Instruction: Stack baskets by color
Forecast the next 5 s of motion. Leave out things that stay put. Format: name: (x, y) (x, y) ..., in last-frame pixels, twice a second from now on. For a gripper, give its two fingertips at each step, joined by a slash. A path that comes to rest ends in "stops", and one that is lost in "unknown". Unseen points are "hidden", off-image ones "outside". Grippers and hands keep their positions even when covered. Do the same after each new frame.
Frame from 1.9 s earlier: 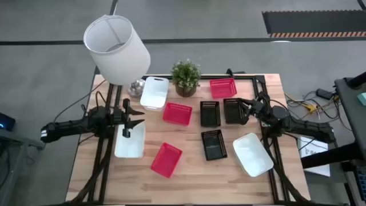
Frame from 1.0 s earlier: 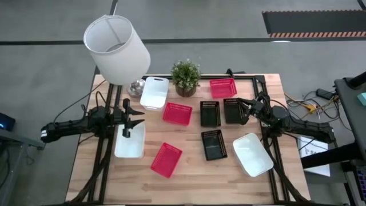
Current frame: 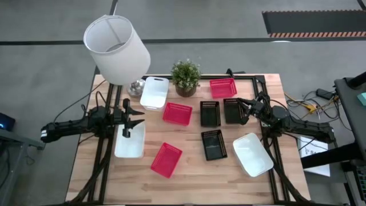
robot's left gripper: (146, 115)/(146, 120) (146, 115)/(146, 120) (146, 115)/(146, 120) (142, 111)/(142, 116) (142, 110)/(141, 115) (146, 111)/(146, 115) (154, 107)/(155, 112) (161, 106)/(161, 110) (168, 105)/(169, 109) (179, 107)/(180, 112) (176, 118)/(176, 124)
robot's right gripper: (234, 101)/(235, 101) (234, 101)/(235, 101) (234, 101)/(235, 101) (234, 102)/(235, 101) (234, 102)/(235, 101) (235, 101)/(235, 100) (235, 101)/(236, 100) (232, 102)/(232, 101) (227, 104)/(227, 103) (223, 103)/(223, 102) (208, 114)/(208, 113)

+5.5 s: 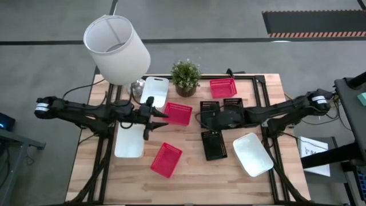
black perforated basket: (210, 114) (210, 114) (210, 114) (210, 114) (210, 114) (212, 113) (216, 110) (221, 107) (228, 105) (234, 105) (234, 106)
robot's right gripper: (201, 126)/(200, 125) (204, 130)/(203, 126) (208, 128)/(208, 121) (208, 129)/(208, 123) (207, 128)/(207, 123) (205, 126)/(205, 124) (205, 124)/(205, 124) (212, 122)/(212, 122) (226, 119)/(226, 119) (232, 118)/(232, 118) (231, 119)/(231, 119)

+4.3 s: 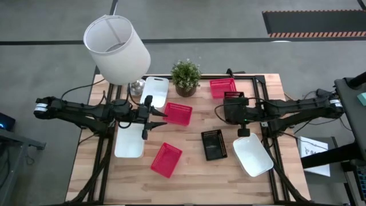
robot's left gripper: (168, 116)/(167, 122) (168, 116)/(167, 122) (168, 116)/(167, 122) (168, 116)/(167, 122) (170, 117)/(169, 123) (174, 121)/(173, 127) (179, 127)/(178, 132) (180, 127)/(180, 132) (172, 127)/(172, 132) (171, 124)/(170, 129) (172, 120)/(172, 125)
robot's right gripper: (232, 119)/(232, 119) (232, 118)/(232, 118) (231, 120)/(231, 120) (231, 122)/(230, 118) (218, 119)/(218, 117) (204, 124)/(204, 124) (194, 133)/(194, 133) (204, 120)/(204, 120) (213, 119)/(213, 119) stops

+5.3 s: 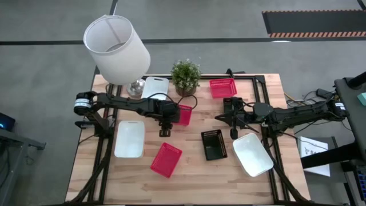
pink perforated basket: (177, 114) (177, 114) (177, 114) (177, 114) (178, 119) (174, 137) (170, 156) (168, 156) (167, 157) stops
robot's left gripper: (172, 120)/(172, 125) (177, 118)/(176, 126) (179, 118)/(178, 126) (179, 121)/(179, 123) (183, 126)/(183, 126) (184, 144)/(184, 144) (176, 157)/(176, 157) (171, 151)/(171, 151) (172, 152)/(172, 152) (169, 153)/(172, 154) (176, 149)/(178, 151)

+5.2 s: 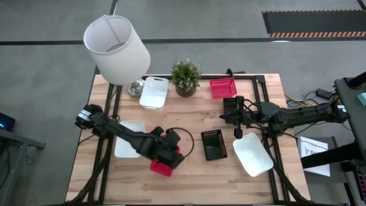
robot's left gripper: (176, 142)/(177, 143) (174, 143)/(174, 144) (187, 152)/(187, 152) (183, 135)/(183, 135) (168, 118)/(168, 118) (156, 117)/(156, 117) (155, 118)/(155, 118) (156, 114)/(156, 114) (158, 115)/(158, 115) (161, 117)/(161, 118) (163, 119)/(163, 120)
robot's right gripper: (220, 116)/(220, 116) (220, 117)/(220, 117) (220, 117)/(220, 117) (217, 119)/(217, 119) (209, 113)/(209, 113) (200, 115)/(200, 115) (204, 114)/(204, 114) (213, 104)/(213, 103) (213, 104)/(216, 99) stops

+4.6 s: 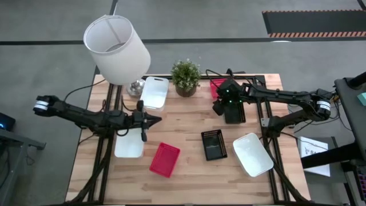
white plastic basket: (154, 93) (154, 93) (154, 93) (154, 93) (154, 93) (154, 93) (154, 93) (150, 96) (143, 105) (136, 114) (132, 120)
robot's left gripper: (162, 118)/(162, 118) (163, 119)/(163, 119) (158, 116)/(159, 116) (159, 121)/(159, 122) (160, 115)/(161, 122) (159, 104)/(159, 110) (157, 105)/(157, 109) (158, 108)/(158, 108) (160, 117)/(160, 117) (155, 135)/(155, 135) (136, 145)/(136, 145)
robot's right gripper: (213, 102)/(216, 98) (212, 103)/(215, 98) (206, 115)/(207, 110) (199, 122)/(198, 116) (199, 123)/(199, 117) stops

